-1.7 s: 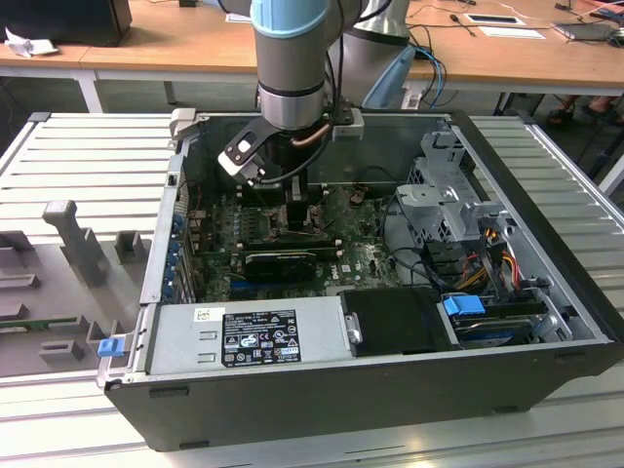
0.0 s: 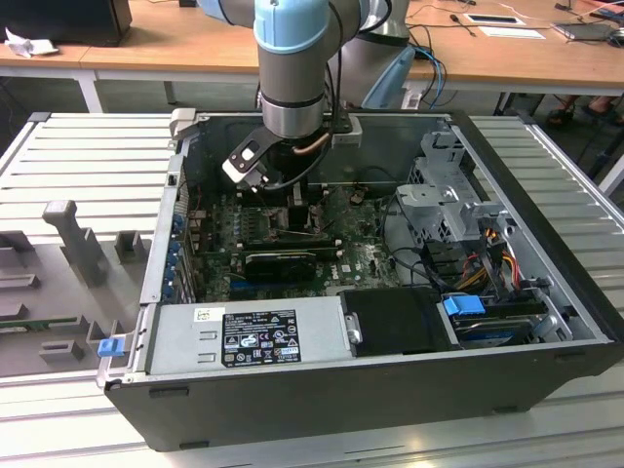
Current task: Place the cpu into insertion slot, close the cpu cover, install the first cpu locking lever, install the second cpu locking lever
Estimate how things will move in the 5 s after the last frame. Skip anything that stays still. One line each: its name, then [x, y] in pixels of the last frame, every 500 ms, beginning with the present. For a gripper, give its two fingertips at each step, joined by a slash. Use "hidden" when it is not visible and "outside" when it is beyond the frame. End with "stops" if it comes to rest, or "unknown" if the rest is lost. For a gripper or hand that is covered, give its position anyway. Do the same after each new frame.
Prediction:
gripper: [296, 233]/[294, 213] [296, 233]/[294, 213] [296, 234]/[294, 214] [296, 235]/[294, 212] [296, 235]/[294, 212] [296, 234]/[294, 214] [296, 234]/[294, 214] [296, 235]/[294, 212] [297, 233]/[294, 210] [296, 226]/[295, 214] [296, 220]/[296, 219]

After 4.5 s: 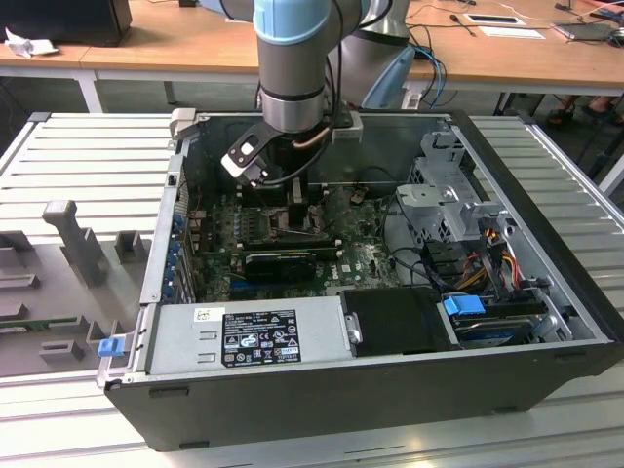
gripper: [296, 226]/[295, 214] [296, 220]/[296, 219] [296, 219]/[296, 218] [296, 217]/[296, 217] [298, 217]/[298, 217] [303, 217]/[303, 217] [303, 214]/[303, 213] [304, 208]/[303, 208] stops

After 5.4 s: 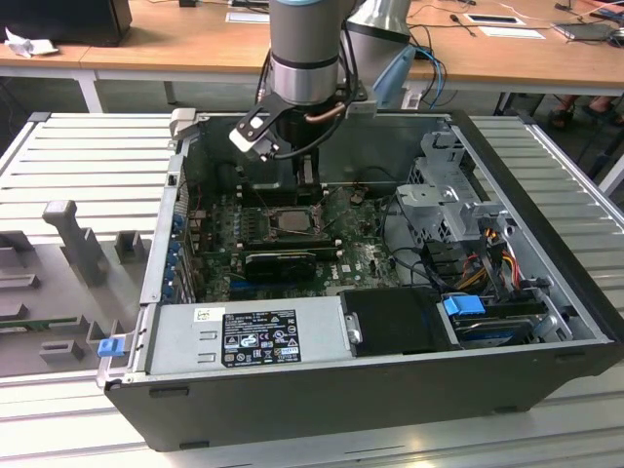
gripper: [304, 204]/[304, 204] [305, 202]/[305, 202] [305, 201]/[305, 200] [305, 197]/[305, 197] [308, 197]/[308, 197] [309, 197]/[309, 197] stops

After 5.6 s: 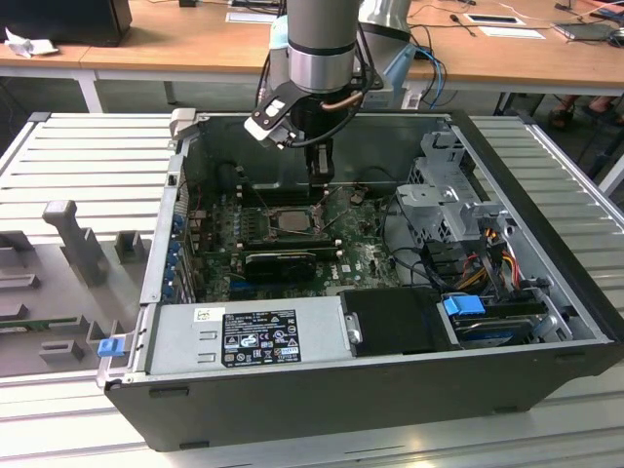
gripper: [316, 196]/[316, 196] [322, 196]/[322, 196] [323, 192]/[323, 192] [326, 190]/[326, 190] [331, 190]/[331, 190] [337, 190]/[337, 189] [343, 190]/[343, 189] [349, 189]/[349, 189] [351, 190]/[351, 190] [354, 191]/[354, 190] [358, 191]/[358, 191]

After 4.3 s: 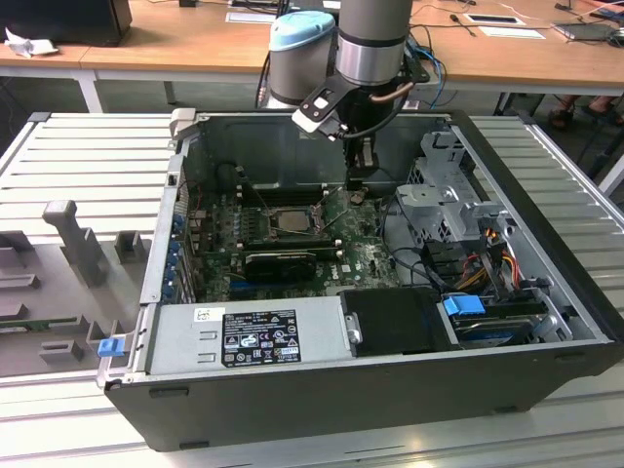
metal CPU socket cover: [331, 208] [331, 208] [331, 208] [331, 208] [331, 207] [330, 207] [328, 206] [327, 206] [323, 205] [319, 205] [317, 205]
gripper: [353, 191]/[353, 190] [356, 191]/[356, 191] [359, 193]/[359, 193] [358, 199]/[358, 199] [356, 202]/[356, 202] [353, 203]/[353, 202] [351, 202]/[351, 202] [348, 202]/[348, 202] [345, 202]/[344, 202] [338, 202]/[338, 202] [331, 202]/[331, 202]

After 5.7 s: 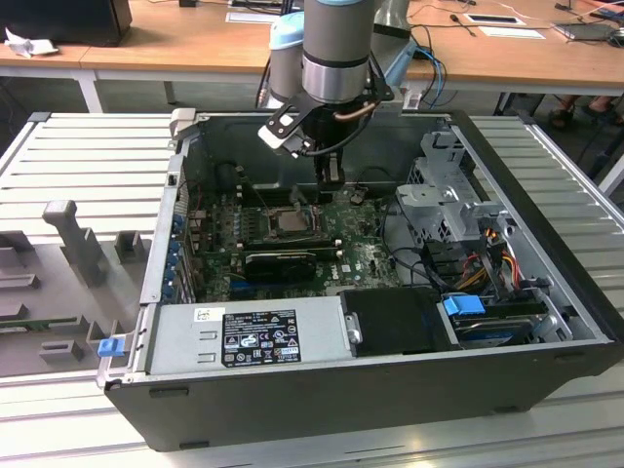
metal CPU socket cover: [305, 207] [298, 216] [294, 221] stops
gripper: [322, 203]/[322, 202] [316, 206]/[316, 205] [314, 210]/[314, 209] [313, 210]/[313, 210] [307, 210]/[307, 210] [304, 211]/[304, 210] [300, 211]/[300, 210] [296, 211]/[296, 210] stops

